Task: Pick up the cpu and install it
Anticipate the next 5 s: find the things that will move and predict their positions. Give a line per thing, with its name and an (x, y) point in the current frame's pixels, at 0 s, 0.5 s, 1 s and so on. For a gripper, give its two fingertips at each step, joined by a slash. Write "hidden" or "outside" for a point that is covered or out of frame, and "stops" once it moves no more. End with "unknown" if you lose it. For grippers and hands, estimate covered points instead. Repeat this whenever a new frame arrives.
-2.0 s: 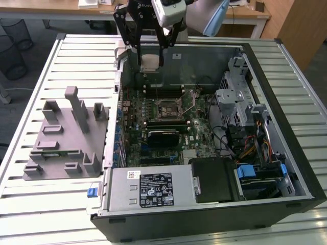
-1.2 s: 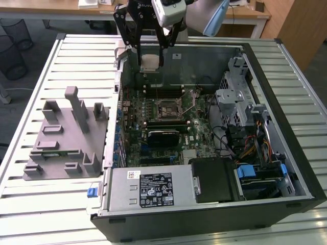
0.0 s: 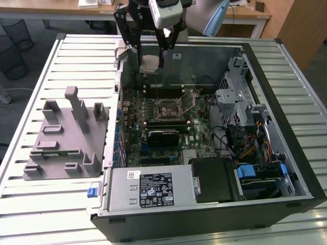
CPU with light grey grip block: (150, 65) (150, 65) (152, 64) (152, 66) (152, 70) (152, 71) (151, 72) stops
gripper: (140, 64)/(161, 66) (140, 64)/(161, 67) (142, 64)/(163, 66) (143, 65)/(163, 68) (144, 68)/(163, 72) (144, 68)/(163, 74) (144, 69)/(162, 76) (145, 69)/(162, 77) stops

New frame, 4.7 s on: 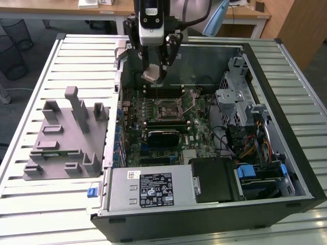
CPU with light grey grip block: (151, 74) (151, 75) (152, 76) (153, 77) (153, 79) (154, 80) (155, 80) stops
gripper: (146, 69)/(161, 78) (146, 70)/(161, 80) (147, 71)/(161, 81) (148, 72)/(162, 82) (149, 73)/(163, 84) (150, 74)/(162, 86) (151, 74)/(163, 85) (152, 73)/(164, 85) (153, 73)/(164, 85) (154, 75)/(163, 87) (154, 76)/(163, 89)

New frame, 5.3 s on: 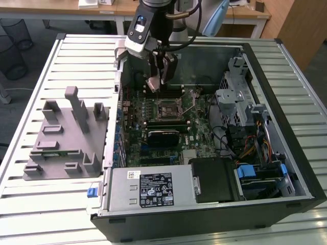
CPU with light grey grip block: (155, 83) (156, 83) (156, 84) (156, 84) (156, 85) (157, 85) (159, 86) (160, 88) (161, 89) stops
gripper: (154, 77)/(162, 89) (155, 77)/(162, 90) (155, 78)/(162, 91) (156, 78)/(162, 92) (156, 78)/(161, 92) (157, 78)/(163, 92) (159, 79)/(164, 93) (160, 81)/(166, 95) (161, 83)/(166, 97) stops

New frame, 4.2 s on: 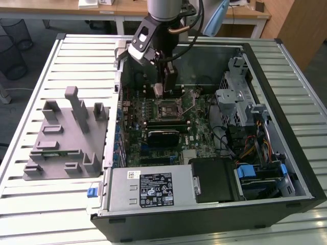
CPU with light grey grip block: (161, 90) (161, 90) (161, 91) (161, 91) (162, 90) (162, 90) (162, 90) (164, 91) (165, 91) (167, 91) (168, 92)
gripper: (161, 83)/(167, 97) (161, 84)/(166, 98) (162, 84)/(165, 99) (162, 84)/(165, 99) (163, 84)/(165, 98) (164, 83)/(166, 98) (164, 84)/(166, 98) (165, 84)/(167, 99) (167, 84)/(169, 99) stops

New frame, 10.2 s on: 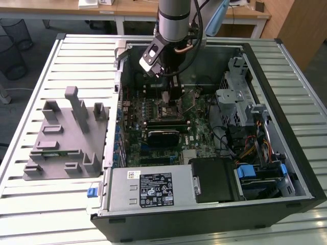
CPU with light grey grip block: (170, 98) (170, 100) (170, 101) (170, 102) (170, 103) (170, 104) (170, 105) (170, 106) stops
gripper: (171, 91)/(172, 106) (171, 93)/(172, 108) (172, 95)/(172, 109) (172, 96)/(172, 110) (171, 97)/(172, 111) (171, 98)/(172, 112) (171, 99)/(171, 113) (171, 101)/(171, 114) stops

